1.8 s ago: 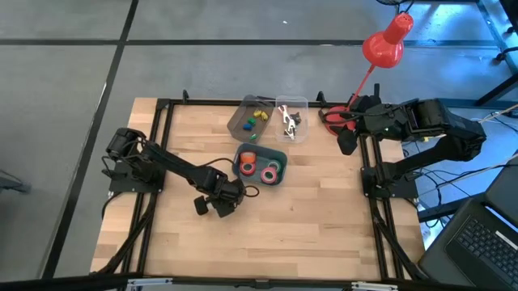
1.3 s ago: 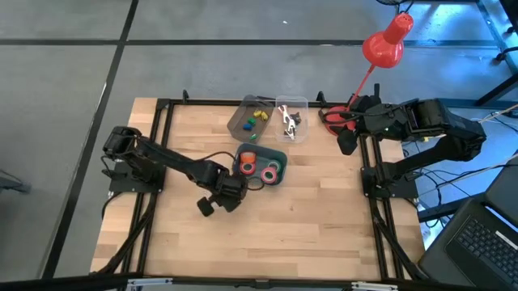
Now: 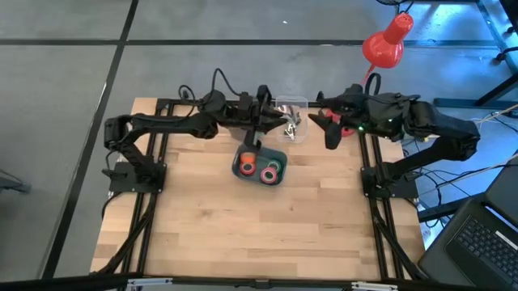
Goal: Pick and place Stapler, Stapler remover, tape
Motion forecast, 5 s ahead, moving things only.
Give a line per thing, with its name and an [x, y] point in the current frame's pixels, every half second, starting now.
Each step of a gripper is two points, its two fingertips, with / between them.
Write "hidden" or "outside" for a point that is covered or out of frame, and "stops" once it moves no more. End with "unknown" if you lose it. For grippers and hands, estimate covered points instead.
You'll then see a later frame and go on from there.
small metal staple remover: [289, 119] [298, 119] [299, 118] [299, 118] [299, 117] [302, 117] [307, 116] [311, 115] [303, 118] [291, 123] [288, 127]
robot's left gripper: [288, 118]/[288, 119] [299, 118]/[299, 120] [299, 119]/[299, 121] [299, 119]/[298, 121] [299, 119]/[298, 121] [299, 119]/[299, 120] [301, 115]/[298, 128] [284, 78]/[285, 93] [274, 67]/[276, 83] stops
robot's right gripper: [310, 115]/[319, 102] [304, 114]/[313, 101] [305, 112]/[312, 101] [301, 113]/[308, 103] [299, 113]/[304, 105] [301, 110]/[302, 108] [302, 109]/[303, 108] [322, 109]/[323, 108] [295, 101]/[296, 100] [285, 111]/[286, 110] [282, 119]/[283, 118]

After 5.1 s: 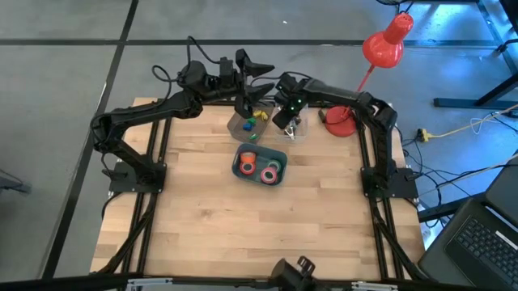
robot's left gripper: [274, 67]/[275, 83] [274, 67]/[275, 82] [274, 67]/[275, 83] [274, 68]/[275, 83] [274, 68]/[275, 83] [274, 68]/[275, 83] [275, 69]/[275, 84] [267, 99]/[263, 111] [211, 141]/[207, 157] [199, 145]/[199, 160] [206, 159]/[205, 173]
robot's right gripper: [282, 119]/[283, 118] [280, 122]/[285, 117] [288, 111]/[297, 103] [315, 126]/[316, 125] [317, 151]/[317, 151] [323, 164]/[323, 164] stops

